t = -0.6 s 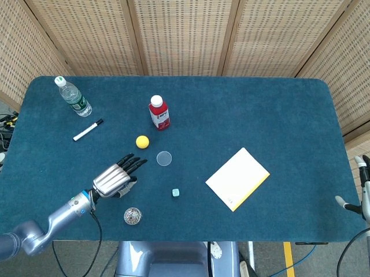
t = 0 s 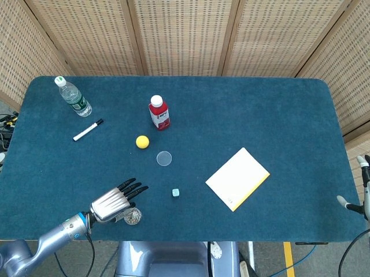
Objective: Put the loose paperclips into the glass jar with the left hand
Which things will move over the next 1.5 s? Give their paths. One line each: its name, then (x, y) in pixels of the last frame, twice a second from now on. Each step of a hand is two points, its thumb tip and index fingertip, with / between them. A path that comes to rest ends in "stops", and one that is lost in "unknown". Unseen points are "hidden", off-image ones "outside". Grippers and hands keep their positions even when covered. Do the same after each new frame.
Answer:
left robot hand: (131, 211)/(134, 208) (135, 220)/(140, 215) (133, 220)/(143, 208) (131, 214)/(143, 197)

